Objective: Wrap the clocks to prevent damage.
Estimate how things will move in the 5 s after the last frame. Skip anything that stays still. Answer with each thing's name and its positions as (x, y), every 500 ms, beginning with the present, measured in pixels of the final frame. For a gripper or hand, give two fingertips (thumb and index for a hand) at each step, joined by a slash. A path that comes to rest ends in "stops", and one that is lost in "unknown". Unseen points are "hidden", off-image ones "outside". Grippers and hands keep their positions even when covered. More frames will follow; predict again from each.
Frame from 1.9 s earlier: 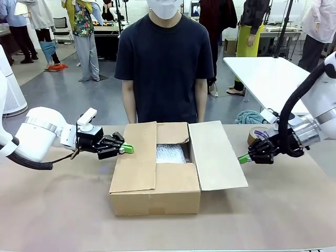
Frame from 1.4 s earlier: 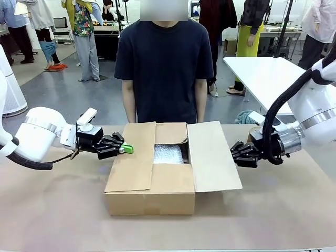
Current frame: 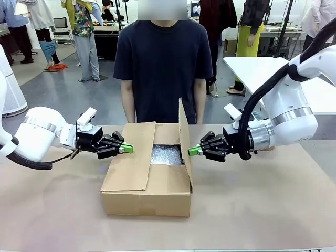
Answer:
roll of brown packing tape: (261, 139) (261, 139) (261, 139) (261, 139) (255, 134) (222, 114) (190, 93) (173, 84) (168, 86) (164, 100) (159, 104)
hand on the left: outside outside outside outside outside outside (171, 80)/(174, 79) (166, 81)/(169, 80) (160, 82)/(162, 84) (158, 82)/(159, 90) (155, 91)/(158, 91)
hand on the right: outside outside outside (246, 113)/(254, 112) (247, 127)/(256, 128) (221, 107)/(225, 112) (195, 88)/(194, 95) (182, 83)/(173, 91) (175, 86)/(163, 94) (166, 83)/(169, 95) (162, 89)/(164, 98)
robot's right gripper: (189, 154)/(189, 154) (185, 147)/(185, 147) (180, 151)/(180, 151) stops

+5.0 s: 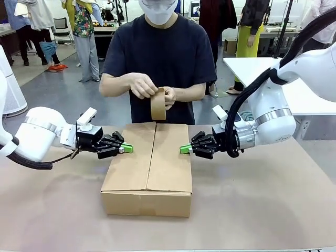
roll of brown packing tape: (159, 104) (154, 109) (152, 132) (151, 132) (150, 132) (149, 134) (149, 134) (150, 124) (152, 115) (154, 117) (156, 123)
hand on the left: (155, 91)/(158, 91) (146, 109)/(147, 113) (142, 159)/(138, 163) (141, 178)/(141, 184) (142, 193)/(141, 199) (144, 202)/(139, 204) (160, 186)/(150, 203) (164, 182)/(153, 203) (164, 182)/(152, 203) stops
hand on the right: (162, 89)/(164, 98) (154, 92)/(160, 103) (150, 121)/(161, 129) (150, 121)/(160, 130) (150, 122)/(159, 131) (149, 124)/(159, 134) (147, 118)/(155, 131) (148, 108)/(156, 120) (152, 99)/(158, 109) (154, 104)/(160, 112) (155, 112)/(162, 119)

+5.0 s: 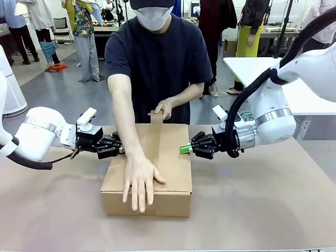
brown cardboard box: (149, 170) (149, 170) (149, 170) (149, 170) (149, 170) (149, 170) (149, 170) (149, 170) (150, 168) (154, 159) (173, 126)
roll of brown packing tape: (156, 123) (157, 123) (165, 123) (200, 129) (235, 134) (263, 138) stops
hand on the left: (165, 182)/(150, 204) (163, 149)/(158, 164) (161, 122)/(165, 131) outside outside outside outside (134, 107)/(132, 113) (131, 113)/(126, 123) (131, 115)/(123, 129) (145, 93)/(139, 107)
hand on the right: (155, 112)/(162, 119) (155, 112)/(162, 120) (155, 112)/(162, 121) outside outside outside outside (182, 112)/(185, 117) (183, 115)/(188, 126) (186, 115)/(193, 130) (192, 94)/(200, 104)
robot's left gripper: (133, 150)/(133, 150) (133, 150)/(133, 150) (133, 150)/(133, 150) (133, 150)/(133, 150) (133, 150)/(133, 150) (128, 141)/(128, 141) (98, 116)/(98, 116) (83, 109)/(83, 109) (85, 112)/(85, 112) (85, 111)/(85, 111) (81, 114)/(87, 108)
robot's right gripper: (180, 150)/(180, 150) (180, 150)/(180, 150) (180, 150)/(180, 150) (180, 150)/(180, 150) (180, 150)/(180, 150) (183, 143)/(183, 143) (203, 116)/(203, 117) (217, 108)/(217, 108) (216, 108)/(216, 108) (215, 107)/(215, 107) (217, 101)/(216, 112)

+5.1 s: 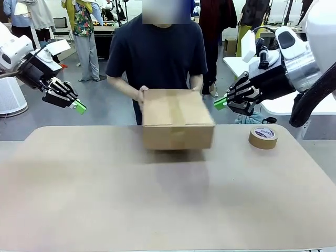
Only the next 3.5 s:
brown cardboard box: (177, 120) (235, 90) (258, 80) hidden hidden (295, 85) stops
hand on the left: (148, 89)/(142, 102) (200, 76)/(209, 84) (228, 72)/(243, 78) outside outside (279, 90)/(291, 95) (275, 93)/(287, 98) (275, 94)/(286, 99)
hand on the right: (193, 90)/(202, 99) outside (225, 62)/(232, 63) outside outside outside (262, 70)/(266, 74) (263, 70)/(267, 74)
robot's left gripper: (79, 114)/(87, 106) (75, 112)/(85, 102) (73, 112)/(84, 102) (72, 113)/(83, 103) (73, 111)/(83, 101) (66, 95)/(73, 87) (43, 85)/(52, 79) (40, 84)/(50, 78)
robot's right gripper: (218, 102)/(217, 109) (219, 100)/(217, 114) (221, 104)/(218, 125) (223, 104)/(219, 124) (223, 100)/(220, 118) (251, 77)/(250, 86) (265, 87)/(267, 94) (266, 86)/(268, 94)

